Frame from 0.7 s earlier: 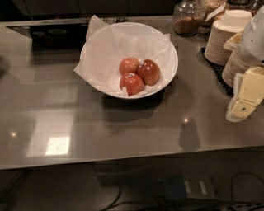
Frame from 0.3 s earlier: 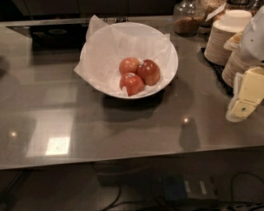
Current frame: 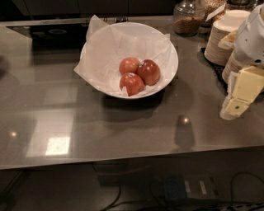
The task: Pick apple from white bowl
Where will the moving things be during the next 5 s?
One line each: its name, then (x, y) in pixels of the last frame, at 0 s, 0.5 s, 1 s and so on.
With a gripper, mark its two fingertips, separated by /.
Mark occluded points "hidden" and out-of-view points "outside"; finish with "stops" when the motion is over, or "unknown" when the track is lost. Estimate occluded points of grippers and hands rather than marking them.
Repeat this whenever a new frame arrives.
white gripper with yellow fingers: (224, 116)/(219, 44) (198, 103)/(189, 33) (183, 96)/(172, 27) (173, 92)/(161, 26) (163, 87)/(151, 27) (156, 84)/(146, 32) (149, 80)/(141, 41) (143, 78)/(137, 49) (141, 80)/(136, 54) (138, 83)/(132, 58) (135, 89)/(128, 64)

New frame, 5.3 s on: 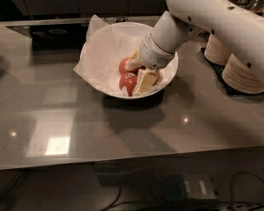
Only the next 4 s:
red apple with sticker: (131, 84) (130, 84) (129, 84) (128, 84) (128, 84) (131, 81) (137, 71) (148, 59) (162, 46)
white gripper with yellow fingers: (135, 94)/(127, 68) (133, 94)/(124, 71) (132, 94)/(123, 73) (131, 94)/(122, 74) (131, 94)/(123, 74) (134, 91)/(126, 70) (141, 82)/(135, 57) (150, 71)/(145, 44) (163, 59)/(160, 30)

